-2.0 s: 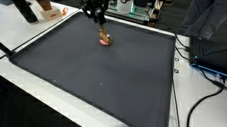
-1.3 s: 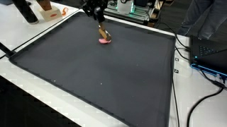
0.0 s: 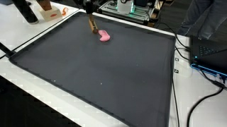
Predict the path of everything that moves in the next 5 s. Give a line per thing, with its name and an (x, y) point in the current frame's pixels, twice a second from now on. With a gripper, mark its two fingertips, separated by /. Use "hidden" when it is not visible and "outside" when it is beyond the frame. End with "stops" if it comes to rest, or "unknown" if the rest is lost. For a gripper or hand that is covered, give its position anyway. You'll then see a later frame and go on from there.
wooden hand roller: (93, 24) (94, 21) (94, 19) (93, 19) (89, 18) (88, 21) (86, 22) (86, 24) (87, 25) (87, 27) (88, 28)
gripper: (84, 9)/(91, 7) (84, 4)/(92, 2) (84, 2)/(92, 1) (82, 2)/outside (77, 3)/outside (74, 8)/(80, 3) (72, 10)/(77, 6) (73, 13)/(77, 8) (73, 15)/(77, 11) (73, 17)/(77, 12) (70, 17)/(76, 11)

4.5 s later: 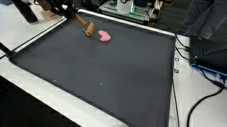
wooden hand roller: (87, 27) (88, 28) (89, 29) (95, 32) (100, 33) (101, 33) (107, 34) (112, 36) (113, 40) (113, 42) (113, 41)
gripper: (73, 17)/(77, 12) (70, 17)/(76, 11) (72, 17)/(79, 12) (79, 17)/(87, 12) (91, 20)/(99, 15) (91, 20)/(98, 15) (107, 25)/(111, 18) (117, 29)/(117, 21) (122, 35)/(119, 26) (125, 36)/(120, 28) (125, 36)/(120, 28)

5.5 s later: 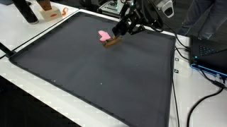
wooden hand roller: (112, 41) (111, 38) (109, 36) (103, 34) (97, 32) (93, 30) (91, 29) (88, 26) (86, 18) (92, 11) (95, 10)
gripper: (122, 35)/(117, 27) (117, 31)/(113, 23) (109, 28)/(107, 20) (98, 24)/(99, 17) (86, 19)/(91, 14) (81, 16)/(88, 12) (80, 13)/(88, 10) (78, 11)/(86, 9) outside outside outside

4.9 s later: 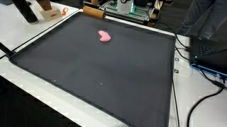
wooden hand roller: (94, 8) (96, 13) (102, 20) (104, 25) (103, 30) (102, 31) (102, 32) (102, 33) (102, 34) stops
gripper: outside outside (98, 6)/(100, 3) (100, 12)/(101, 9) (100, 18)/(100, 14) (99, 19)/(99, 16) (99, 20)/(99, 17) (98, 21)/(98, 18) (98, 22)/(98, 19) stops

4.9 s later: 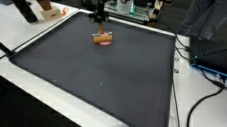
wooden hand roller: (102, 35) (101, 35) (100, 30) (99, 24) (98, 22) (96, 21) (92, 22) (88, 24) (83, 27) (85, 28) (87, 29)
gripper: (99, 23)/(99, 20) (98, 22)/(98, 19) (96, 13)/(97, 12) (94, 4)/(96, 3) (94, 4)/(96, 3) (89, 4)/(94, 2) (77, 1)/outside (69, 8)/(77, 5) (68, 14)/(75, 10) (71, 17)/(77, 12) (72, 18)/(77, 13)

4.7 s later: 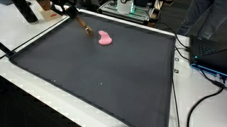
wooden hand roller: (86, 28) (87, 29) (86, 29) (82, 31) (82, 32) (87, 32) (90, 32) (99, 32) (108, 34) (116, 36) (118, 39)
gripper: (72, 18)/(77, 12) (72, 19)/(77, 13) (71, 19)/(77, 13) (64, 18)/(72, 13) (64, 14)/(72, 10) (78, 13)/(83, 10) (80, 12)/(85, 9) (92, 15)/(93, 10) (116, 20)/(112, 13) (124, 26)/(118, 19) (127, 31)/(121, 24)

